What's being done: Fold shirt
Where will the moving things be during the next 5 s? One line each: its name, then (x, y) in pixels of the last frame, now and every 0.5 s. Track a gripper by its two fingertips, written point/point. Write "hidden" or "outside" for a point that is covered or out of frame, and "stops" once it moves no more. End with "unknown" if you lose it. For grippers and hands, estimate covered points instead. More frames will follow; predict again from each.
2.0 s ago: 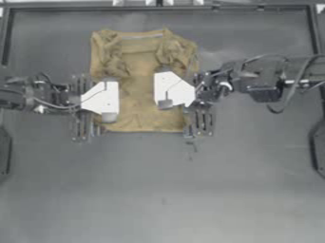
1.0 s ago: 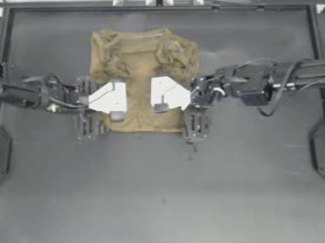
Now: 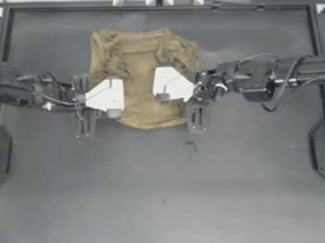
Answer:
mustard brown shirt: (143, 79) (144, 89) (143, 106) (143, 113) (145, 115) (146, 116) (146, 113) (146, 111) (147, 110) stops
robot's left gripper: (108, 111)/(108, 112) (106, 120)/(106, 122) (103, 139)/(103, 141) (103, 145)/(103, 147) (106, 139)/(106, 141) (102, 114)/(103, 116) (102, 95)/(103, 97) (107, 89)/(108, 91) (106, 79)/(113, 99) (105, 71)/(114, 97) (108, 61)/(117, 89)
robot's right gripper: (181, 119)/(181, 117) (185, 129)/(186, 127) (190, 136)/(191, 133) (195, 137)/(196, 135) (202, 125)/(203, 123) (204, 102)/(206, 100) (204, 86)/(205, 84) (205, 83)/(207, 81) (200, 85)/(205, 79) (190, 92)/(210, 72) (190, 88)/(212, 72)

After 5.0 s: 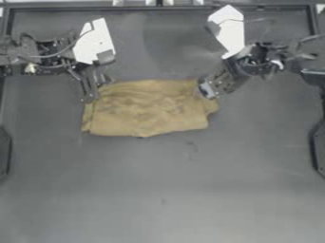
mustard brown shirt: (148, 108) (148, 108) (147, 108) (147, 108) (146, 108) (145, 108) (148, 111) (152, 115) (158, 117) (165, 117) (175, 115)
robot's left gripper: (109, 62)/(118, 90) (119, 69)/(127, 98) (123, 71)/(130, 100) (124, 73)/(130, 102) (124, 75)/(130, 102) (125, 78)/(130, 104) (127, 79)/(132, 105) (144, 90)/(148, 115) (159, 102)/(162, 127) (164, 106)/(166, 131) (176, 107)/(179, 131)
robot's right gripper: (191, 89)/(213, 74) (195, 100)/(218, 94) (198, 104)/(221, 100) (194, 103)/(217, 100) (186, 105)/(209, 104) (183, 111)/(201, 110) (191, 114)/(192, 114) (197, 117)/(198, 117) (202, 115)/(203, 115) (204, 112)/(205, 111) (209, 101)/(211, 100)

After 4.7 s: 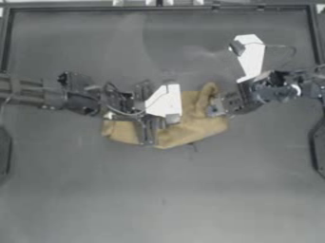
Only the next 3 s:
mustard brown shirt: (167, 118) (179, 114) (187, 112) (189, 112) stops
robot's left gripper: (169, 106)/(171, 130) (181, 107)/(184, 130) (199, 106)/(202, 130) (196, 103)/(200, 127) (180, 91)/(184, 117) (157, 102)/(161, 128) (160, 111)/(162, 135)
robot's right gripper: (206, 108)/(208, 108) (215, 95)/(217, 94) (219, 91)/(221, 91) (220, 91)/(222, 91) (222, 94)/(224, 93) (223, 93)/(225, 93) (219, 88)/(221, 87)

